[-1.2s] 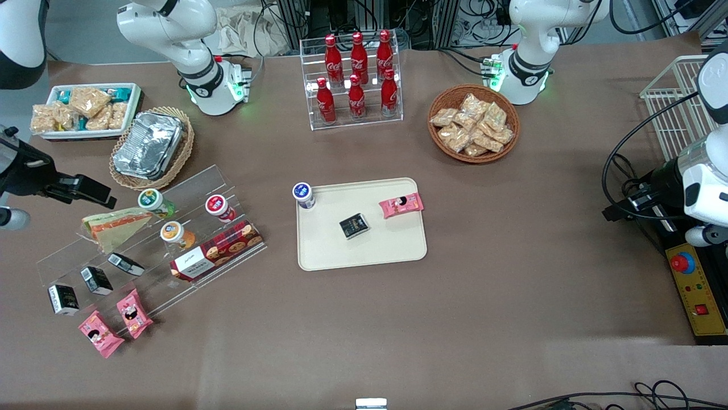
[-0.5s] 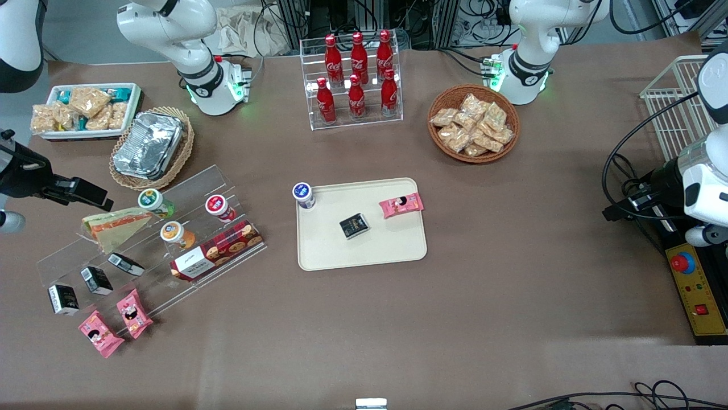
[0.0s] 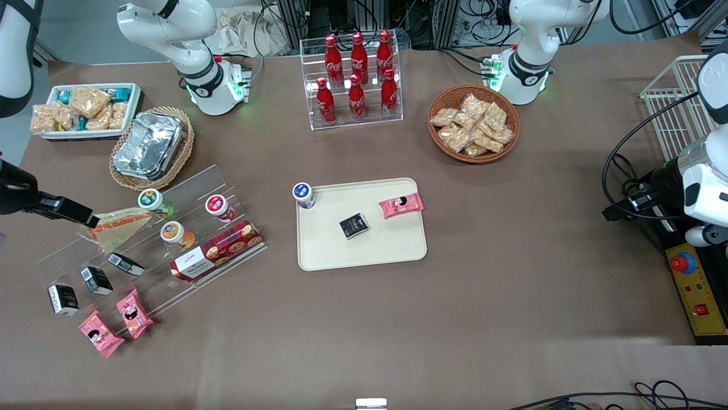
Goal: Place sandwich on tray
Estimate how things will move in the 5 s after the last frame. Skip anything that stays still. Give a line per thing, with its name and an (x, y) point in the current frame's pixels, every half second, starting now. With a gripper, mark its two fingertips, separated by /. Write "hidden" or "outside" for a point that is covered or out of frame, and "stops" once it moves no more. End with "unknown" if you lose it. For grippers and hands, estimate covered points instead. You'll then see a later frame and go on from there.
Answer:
gripper: (60, 214)/(97, 223) (51, 208)/(79, 227) (71, 197)/(87, 228) (71, 199)/(84, 231) (66, 209)/(79, 240) (76, 214)/(90, 244) (88, 213)/(102, 242) (99, 213)/(113, 240) (109, 222)/(115, 231) (100, 226)/(104, 232) (84, 216)/(87, 221)

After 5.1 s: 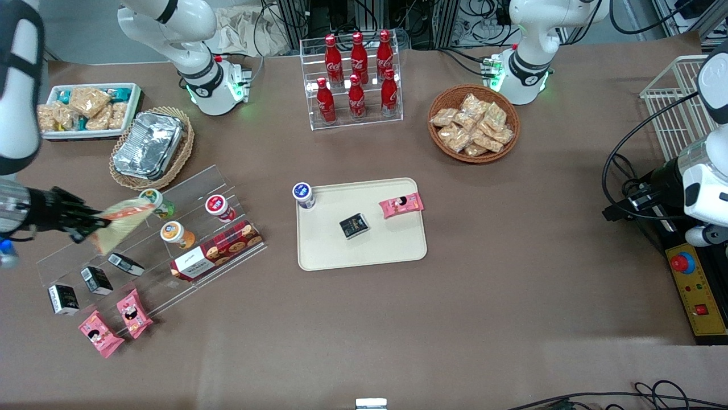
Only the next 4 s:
wrapped triangular sandwich: (119, 222) (222, 232) (286, 237) (343, 242) (356, 242) stops
gripper: (106, 217)/(109, 223) (204, 226)/(206, 233) (301, 237)/(302, 244) (335, 241)/(335, 247) (351, 237)/(351, 243) (354, 234)/(354, 248) (349, 229)/(352, 258) (291, 212)/(308, 242) (193, 224)/(226, 236)

